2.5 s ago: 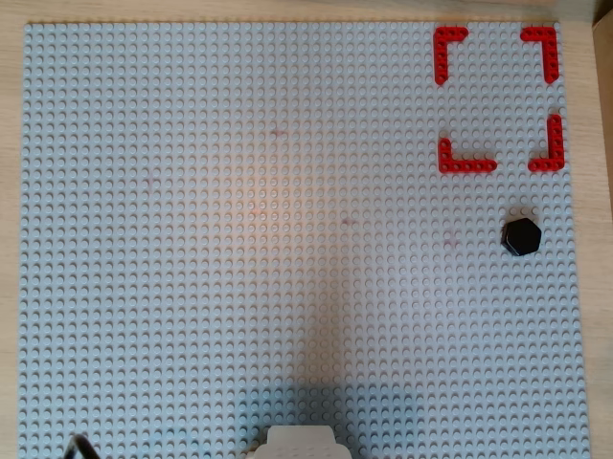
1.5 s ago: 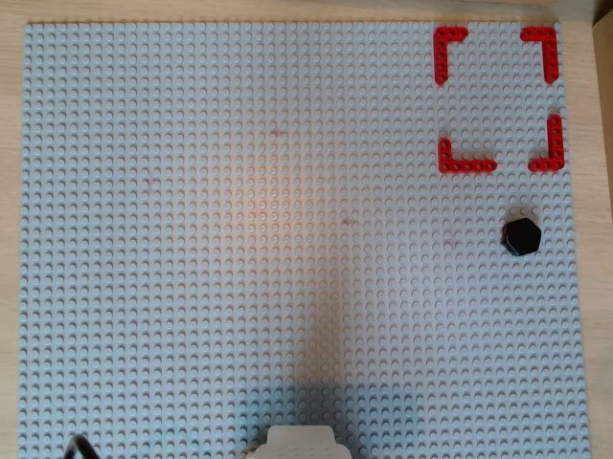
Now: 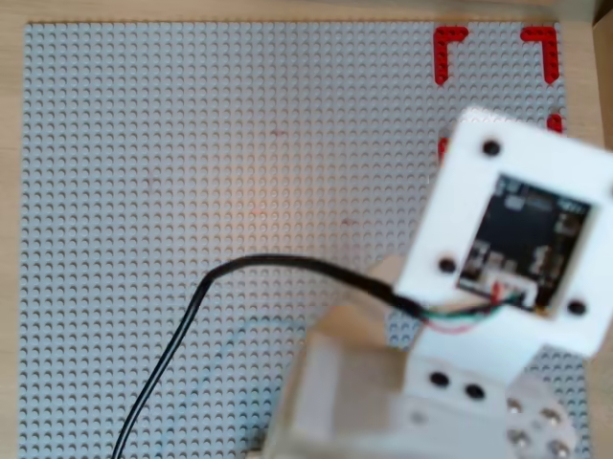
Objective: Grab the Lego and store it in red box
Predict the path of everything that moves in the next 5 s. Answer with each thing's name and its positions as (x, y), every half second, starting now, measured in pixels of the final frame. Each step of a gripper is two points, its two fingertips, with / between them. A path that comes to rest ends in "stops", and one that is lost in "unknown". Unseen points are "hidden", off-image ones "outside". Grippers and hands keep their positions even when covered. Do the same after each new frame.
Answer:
white robot gripper: (404, 262)/(456, 311) (465, 254)/(519, 297) (526, 246)/(581, 283) (501, 233)/(558, 269) (488, 226)/(543, 259) (493, 226)/(541, 254) (497, 227)/(539, 249) (499, 224)/(536, 244) (506, 228)/(541, 248) (523, 243)/(559, 265) (539, 258)/(578, 281)

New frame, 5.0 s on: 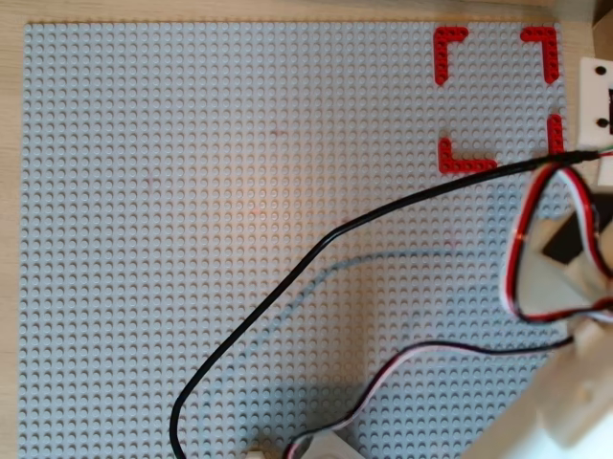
black hexagonal Lego piece: hidden hidden hidden hidden hidden (514, 89) (507, 106) (498, 127) (494, 135) stops
white robot gripper: (539, 258)/(578, 281) (521, 196)/(557, 218) (505, 137)/(540, 158) (498, 90)/(533, 110) (493, 73)/(536, 99) (490, 63)/(542, 97) (504, 89)/(559, 125) (523, 123)/(578, 160) (444, 269)/(494, 301) (357, 402)/(402, 427) outside

